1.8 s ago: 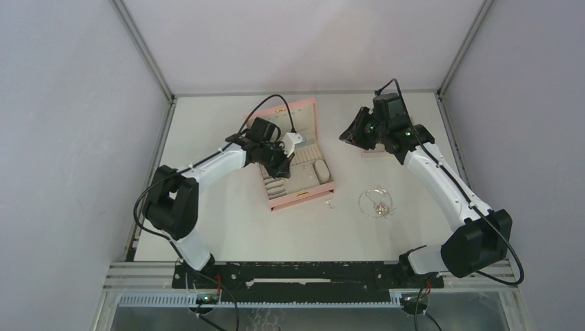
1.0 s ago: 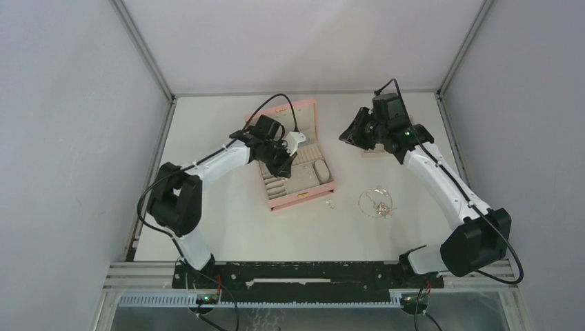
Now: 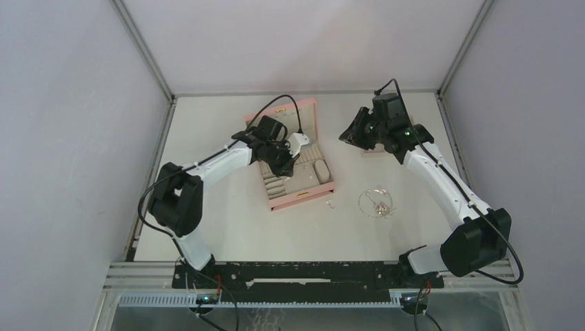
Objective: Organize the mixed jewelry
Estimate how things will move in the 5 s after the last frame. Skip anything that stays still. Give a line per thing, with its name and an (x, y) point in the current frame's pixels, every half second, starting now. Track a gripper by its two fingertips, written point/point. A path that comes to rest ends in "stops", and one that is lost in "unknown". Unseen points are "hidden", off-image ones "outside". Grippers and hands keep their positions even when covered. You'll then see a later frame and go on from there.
small earring: (289, 177) (288, 181) (288, 184) (291, 176) (294, 169) (293, 167) stops
robot's left gripper: (293, 175)/(293, 175) (292, 176)/(292, 176) (291, 180)/(291, 180) (292, 174)/(292, 174) (294, 165)/(294, 165) (291, 164)/(291, 164) stops
robot's right gripper: (342, 137)/(347, 140) (342, 137)/(347, 140) (342, 137)/(347, 140) (332, 143)/(335, 145) (306, 160)/(308, 159) (299, 161)/(300, 160) (295, 158)/(295, 158) (293, 159)/(292, 161) stops

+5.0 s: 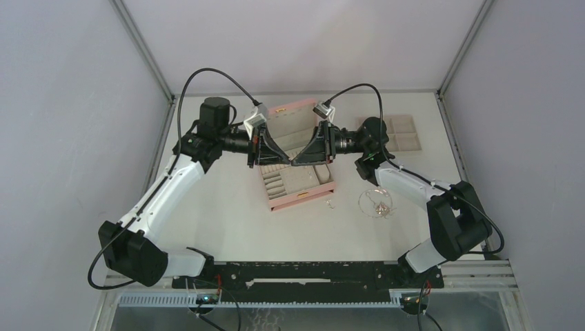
small earring: (291, 164) (292, 163) (292, 161) (292, 156) stops
robot's right gripper: (293, 161)/(291, 162) (294, 158)/(292, 160) (297, 145)/(297, 150) (298, 144)/(298, 150) (294, 147)/(294, 154) (293, 146)/(293, 153) (292, 144)/(291, 150) (294, 143)/(293, 149) (295, 143)/(294, 149) (295, 144)/(294, 148) (292, 149)/(292, 151)

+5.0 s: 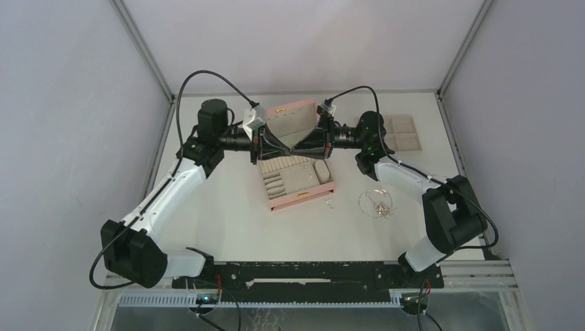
robot's right gripper: (292, 149)/(292, 151) (291, 151)/(291, 151) (291, 151)/(291, 151) (291, 151)/(291, 151) (291, 151)/(291, 151) (291, 151)/(291, 151) (291, 150)/(291, 150) (291, 149)/(291, 149) (291, 149)/(291, 149) (292, 147)/(291, 151) (318, 139)/(319, 145)

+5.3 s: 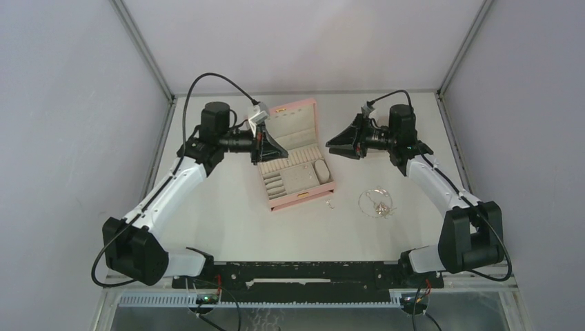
small earring: (289, 155) (291, 176) stops
robot's left gripper: (288, 154)/(288, 154) (289, 174)/(289, 174) (289, 171)/(289, 171) (290, 172)/(290, 172) (289, 171)/(289, 171) (291, 169)/(291, 169) (291, 175)/(291, 175) stops
robot's right gripper: (327, 144)/(329, 150) (329, 149)/(332, 155) (329, 151)/(332, 157) (330, 156)/(334, 161) (331, 159)/(335, 164) stops

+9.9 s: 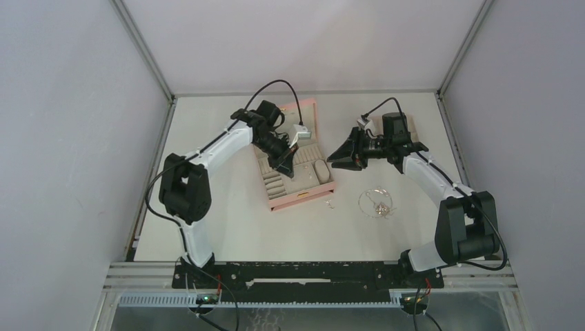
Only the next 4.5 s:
small earring: (292, 177) (294, 169) (294, 166) (294, 166) (294, 165) (294, 164) (294, 164) (295, 164) (297, 158) (298, 149)
robot's left gripper: (293, 176)/(293, 176) (294, 167)/(294, 167) (293, 164)/(293, 164) (293, 164)/(293, 164) (293, 163)/(293, 163) (293, 162)/(293, 162) (294, 162)/(294, 162) (294, 160)/(293, 163) (286, 142)/(289, 153) (286, 137)/(291, 152)
robot's right gripper: (328, 159)/(332, 164) (323, 156)/(324, 159) (307, 160)/(308, 158) (299, 159)/(300, 156) (296, 160)/(296, 158) (295, 160)/(295, 159) (295, 160)/(295, 160) (295, 161)/(295, 161) (298, 156)/(298, 156) (300, 147)/(300, 147)

